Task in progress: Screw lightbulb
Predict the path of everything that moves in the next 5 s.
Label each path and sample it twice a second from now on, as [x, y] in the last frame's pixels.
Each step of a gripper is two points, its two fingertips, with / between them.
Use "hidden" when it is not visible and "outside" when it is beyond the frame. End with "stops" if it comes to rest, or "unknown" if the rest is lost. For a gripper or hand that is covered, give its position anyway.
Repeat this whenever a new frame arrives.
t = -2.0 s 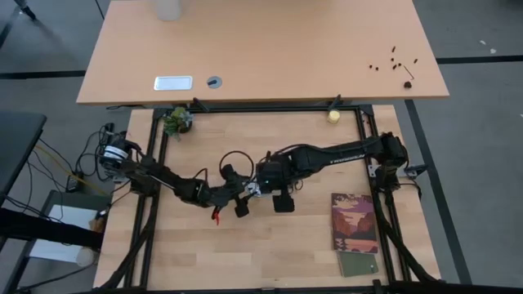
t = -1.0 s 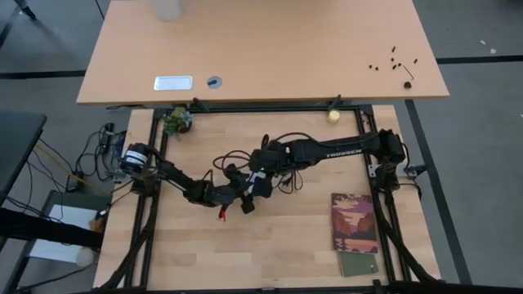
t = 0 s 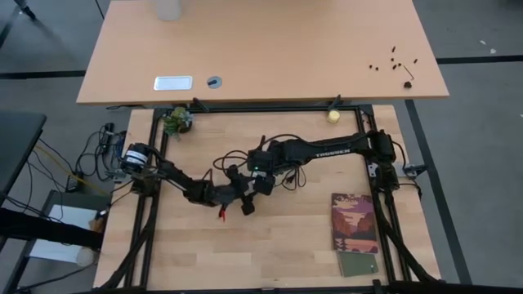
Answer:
robot's right gripper: [260, 179]/[266, 163] [261, 183]/[265, 167] [259, 180]/[265, 165] [259, 180]/[263, 166] [266, 185]/[260, 171] [271, 189]/[258, 179] [267, 194]/[259, 175] [266, 186]/[271, 168] [259, 185]/[269, 170] [258, 178]/[268, 166] [261, 184]/[264, 170]

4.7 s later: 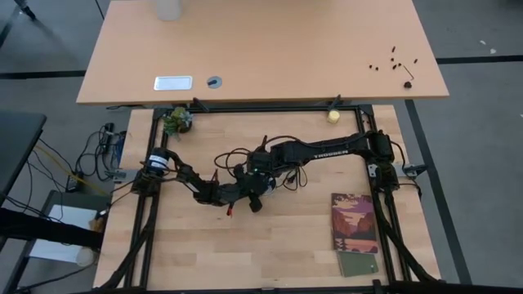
robot's right gripper: [259, 178]/[268, 168] [265, 186]/[261, 172] [269, 183]/[257, 174] [262, 190]/[257, 169] [259, 180]/[271, 165] [260, 181]/[273, 168] [259, 182]/[267, 171] [267, 186]/[259, 174] [271, 178]/[260, 168] [267, 186]/[269, 165] [259, 181]/[271, 167]

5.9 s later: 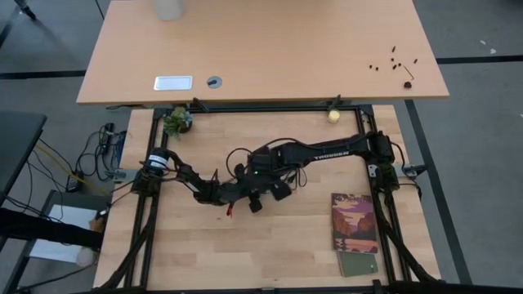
robot's right gripper: [268, 186]/[262, 171] [269, 185]/[256, 173] [258, 184]/[265, 164] [260, 183]/[270, 168] [261, 182]/[265, 169] [269, 186]/[260, 175] [264, 191]/[254, 172] [259, 182]/[268, 164] [259, 181]/[272, 168] [261, 183]/[268, 171] [273, 185]/[261, 176]

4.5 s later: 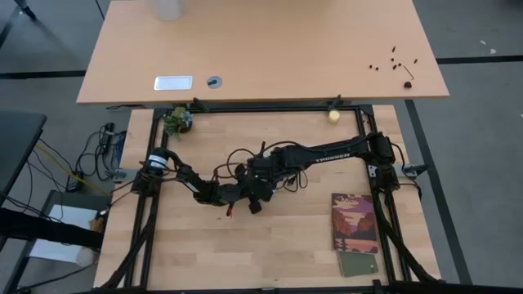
robot's right gripper: [261, 183]/[268, 171] [273, 185]/[261, 176] [266, 187]/[254, 174] [258, 183]/[268, 167] [262, 184]/[271, 172] [266, 189]/[262, 173] [270, 188]/[259, 176] [260, 189]/[259, 171] [259, 183]/[271, 166] [272, 181]/[279, 162] [275, 185]/[280, 165]

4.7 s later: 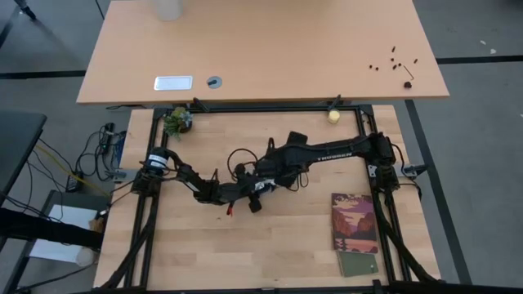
robot's right gripper: [286, 166]/[292, 147] [266, 183]/[270, 163] [287, 176]/[289, 156] [270, 185]/[273, 165] [265, 185]/[266, 165] [267, 186]/[263, 166] [265, 184]/[265, 170] [272, 181]/[259, 170] [273, 181]/[258, 171] [275, 178]/[263, 160] [266, 178]/[269, 157]

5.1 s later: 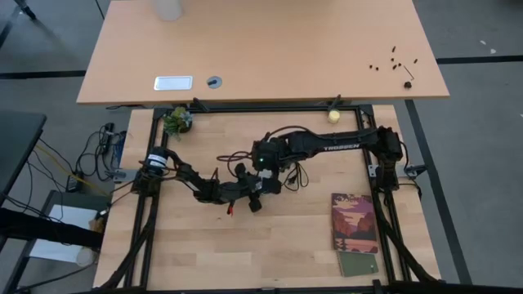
white light bulb: [266, 173] [263, 174] hidden hidden [316, 157] [316, 158] [316, 159] [316, 160] stops
robot's left gripper: [265, 179]/[269, 187] [265, 179]/[269, 187] [265, 179]/[268, 187] [265, 179]/[268, 187] [265, 179]/[268, 187] [265, 179]/[268, 188] [264, 180]/[268, 190] [259, 178]/[264, 191] [253, 180]/[257, 195] [239, 173]/[243, 189] [228, 176]/[231, 190]
robot's right gripper: [265, 182]/[269, 161] [259, 184]/[263, 165] [258, 179]/[260, 168] [277, 155]/[279, 144] [309, 158]/[313, 149] [314, 169]/[321, 162] [315, 174]/[323, 168] [312, 168]/[322, 158] [300, 169]/[305, 155] [300, 183]/[299, 167] [311, 185]/[310, 169]

